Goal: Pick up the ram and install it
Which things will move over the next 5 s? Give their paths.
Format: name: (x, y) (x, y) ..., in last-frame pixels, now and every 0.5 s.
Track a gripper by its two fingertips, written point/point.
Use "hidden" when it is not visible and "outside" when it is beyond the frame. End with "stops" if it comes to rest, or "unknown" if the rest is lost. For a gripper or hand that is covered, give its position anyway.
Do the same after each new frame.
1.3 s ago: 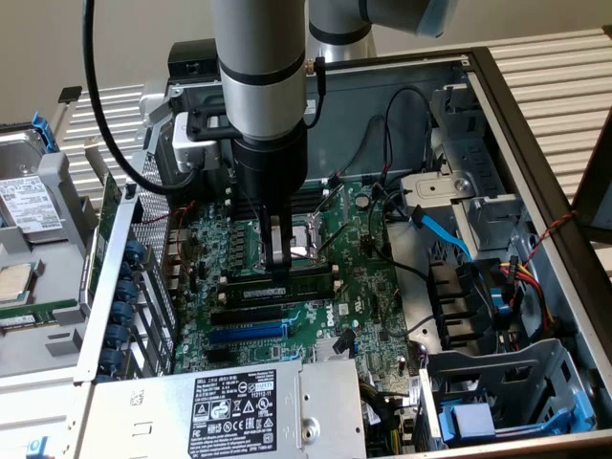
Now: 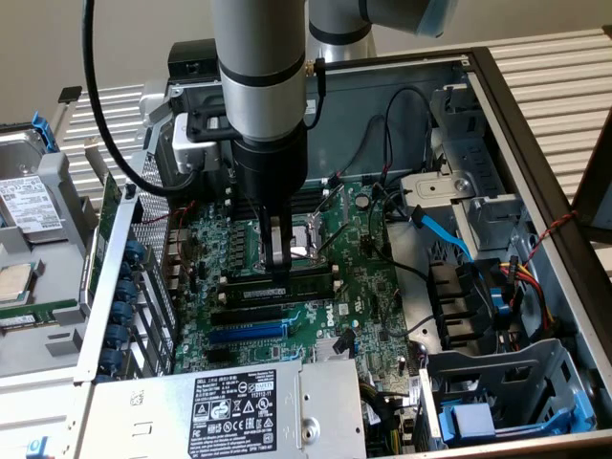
black two-finger gripper: (281, 281)/(281, 277) (281, 282)/(281, 278) (281, 282)/(281, 279) (281, 283)/(281, 279) (280, 278)/(280, 274) (279, 274)/(279, 270) (279, 269)/(279, 265) stops

